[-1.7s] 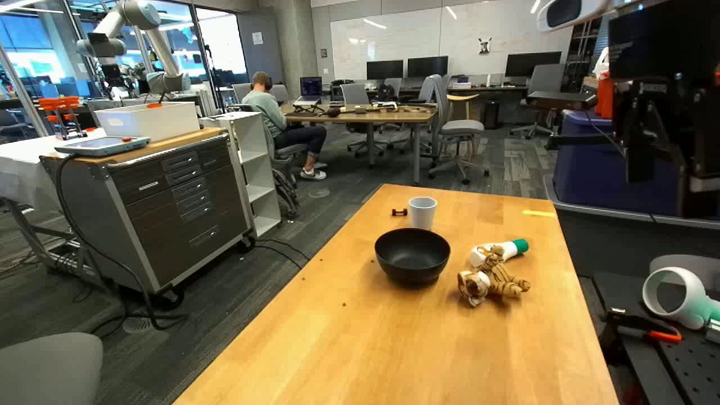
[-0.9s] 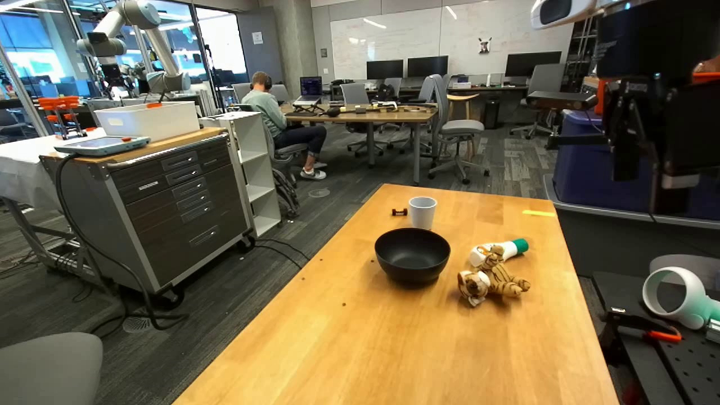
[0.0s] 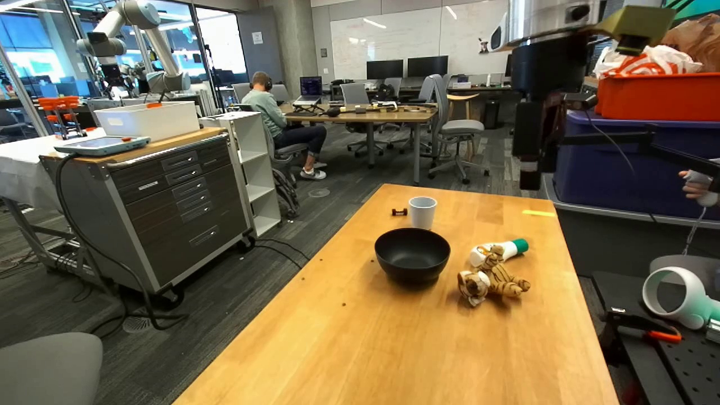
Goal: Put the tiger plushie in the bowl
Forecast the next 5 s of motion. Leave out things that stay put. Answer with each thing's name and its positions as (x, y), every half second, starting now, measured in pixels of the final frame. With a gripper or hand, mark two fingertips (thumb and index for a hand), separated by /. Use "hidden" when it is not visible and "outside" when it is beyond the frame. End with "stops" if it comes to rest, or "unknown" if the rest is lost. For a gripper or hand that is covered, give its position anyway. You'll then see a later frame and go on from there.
tiger plushie: (492, 281) (492, 281) (492, 281) (492, 281) (492, 281) (492, 281) (492, 281) (492, 280) (494, 279) (497, 278) (496, 266)
human hand: (696, 168)/(679, 173) (689, 193)/(671, 199) (691, 203)/(673, 209) (693, 213)/(675, 219) (693, 220)/(675, 227) (688, 224)/(669, 231) (693, 228)/(674, 234) (697, 230)/(678, 236) (699, 224)/(681, 230) (701, 203)/(684, 210) (694, 175)/(677, 181)
gripper: (546, 172)/(530, 188) (506, 197)/(481, 214) (490, 217)/(460, 236) (498, 217)/(465, 237) (509, 227)/(476, 249) (514, 236)/(483, 259) (511, 234)/(480, 256) (511, 246)/(488, 263) (503, 256)/(498, 259) (503, 258)/(501, 259) (507, 239)/(505, 241)

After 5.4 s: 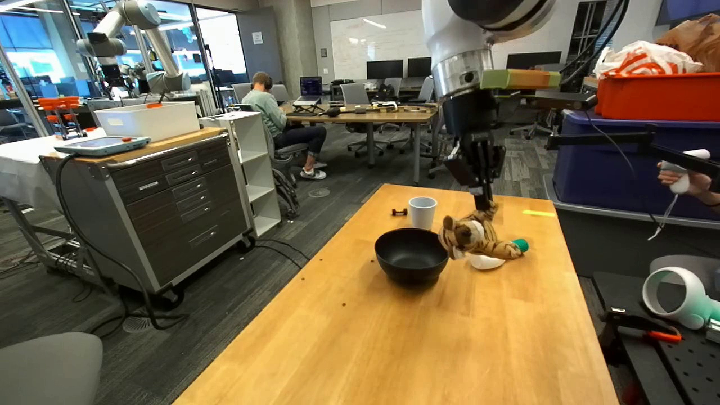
tiger plushie: (478, 236) (448, 221) (417, 206) (406, 212) (409, 232) (411, 249) stops
human hand: (675, 164)/(658, 165) (654, 179)/(638, 181) (634, 194)/(618, 197) (628, 206)/(612, 210) (633, 217)/(616, 220) (637, 222)/(619, 225) (644, 203)/(624, 203) (679, 181)/(658, 183) (713, 169)/(699, 179) outside outside
gripper: (487, 208)/(485, 209) (449, 169)/(446, 168) (424, 170)/(422, 170) (410, 195)/(407, 195) (414, 219)/(412, 219) (418, 231)/(415, 231) (425, 222)/(400, 225) (423, 200)/(384, 203) (436, 190)/(400, 201) (470, 193)/(448, 212) (501, 193)/(492, 217)

